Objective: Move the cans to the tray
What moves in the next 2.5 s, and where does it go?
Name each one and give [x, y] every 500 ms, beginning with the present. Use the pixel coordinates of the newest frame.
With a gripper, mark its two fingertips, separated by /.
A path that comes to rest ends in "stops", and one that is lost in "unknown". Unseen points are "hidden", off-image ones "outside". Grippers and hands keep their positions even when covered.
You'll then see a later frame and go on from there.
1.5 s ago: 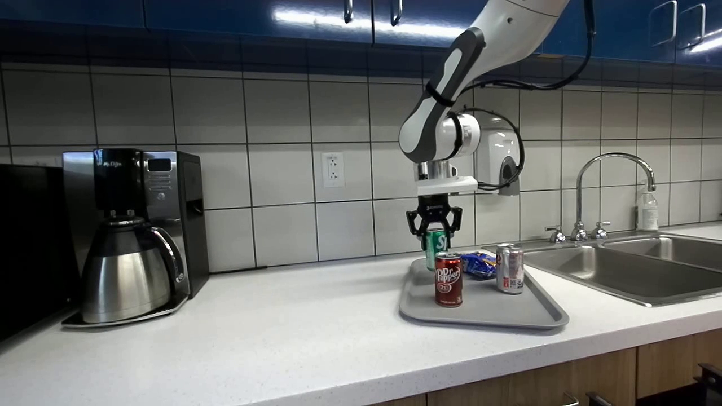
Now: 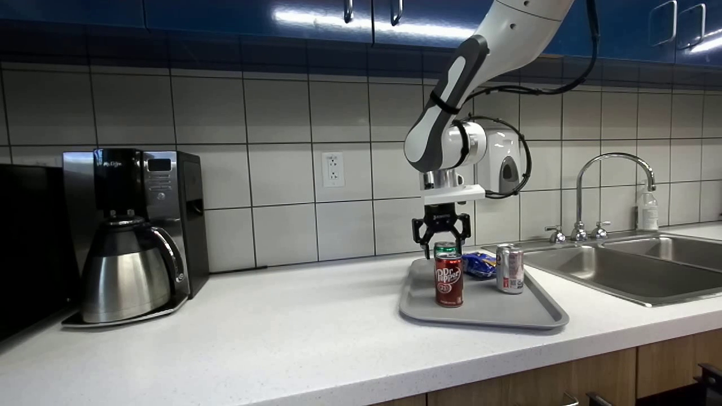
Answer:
gripper: [458, 255]/[430, 258] [456, 236]/[424, 240] [458, 218]/[426, 222] [473, 208]/[438, 213] [484, 206]/[444, 213] [491, 203]/[449, 210]

